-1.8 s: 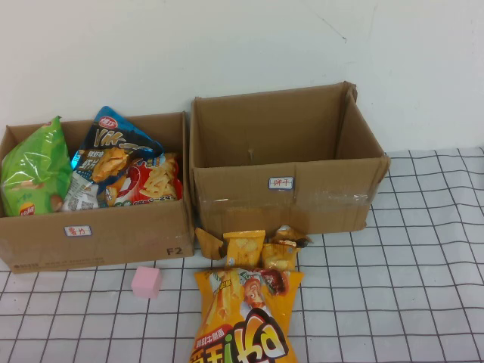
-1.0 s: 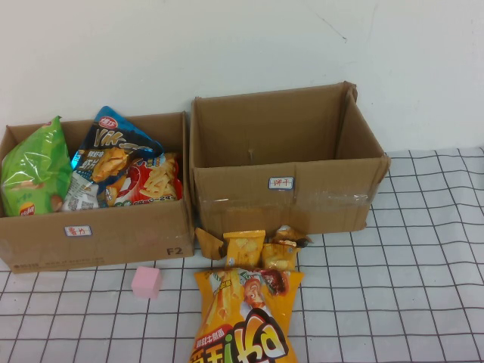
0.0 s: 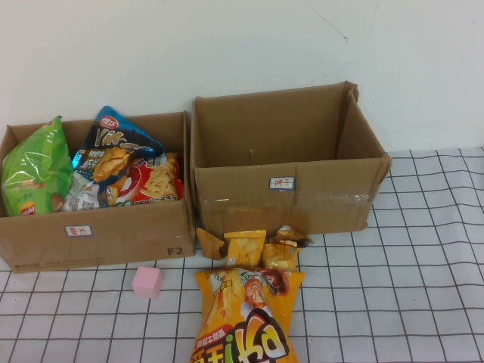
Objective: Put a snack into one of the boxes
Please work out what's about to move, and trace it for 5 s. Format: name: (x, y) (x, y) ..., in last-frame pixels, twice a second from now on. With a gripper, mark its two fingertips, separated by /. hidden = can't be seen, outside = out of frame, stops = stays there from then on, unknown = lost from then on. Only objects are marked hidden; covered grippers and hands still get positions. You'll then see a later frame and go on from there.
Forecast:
large orange chip bag: (244, 327) (244, 327) (244, 327) (243, 327) (241, 321) (229, 290) (218, 260) (200, 213) (151, 117) (105, 104) (127, 140)
robot's right gripper: outside outside outside (358, 351)/(361, 345) (247, 341)/(283, 307) (225, 341)/(263, 314) (232, 332)/(246, 322) (190, 189)/(194, 187) (144, 108)/(148, 106) (100, 114)/(107, 110) (129, 148)/(153, 135)

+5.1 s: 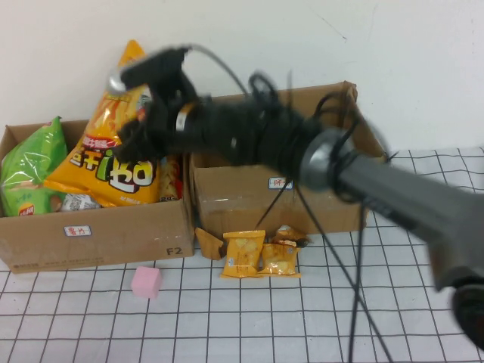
large orange chip bag: (123, 140) (133, 148) stops
small brown-orange snack packet: (210, 244) (210, 244) (210, 244) (210, 244) (210, 244) (210, 242) (207, 237) (215, 202) (267, 70) hidden hidden
robot's right gripper: (124, 130)/(148, 116) (184, 165)/(195, 158) (199, 247)/(221, 224) (199, 262)/(222, 235) (197, 249)/(220, 225) (206, 259)/(220, 245) (205, 248)/(206, 246) (225, 212)/(226, 212) (269, 66)/(282, 61) (276, 78)/(283, 76) (414, 70)/(414, 70)

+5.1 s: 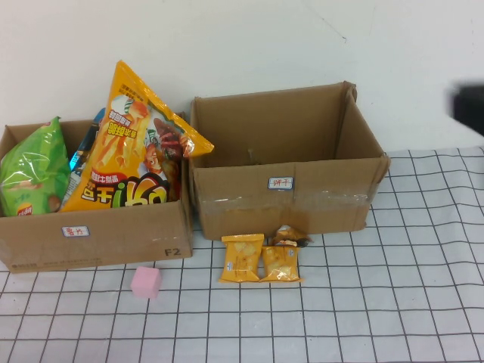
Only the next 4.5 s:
robot's right gripper: (458, 100)/(458, 100) outside outside outside outside stops

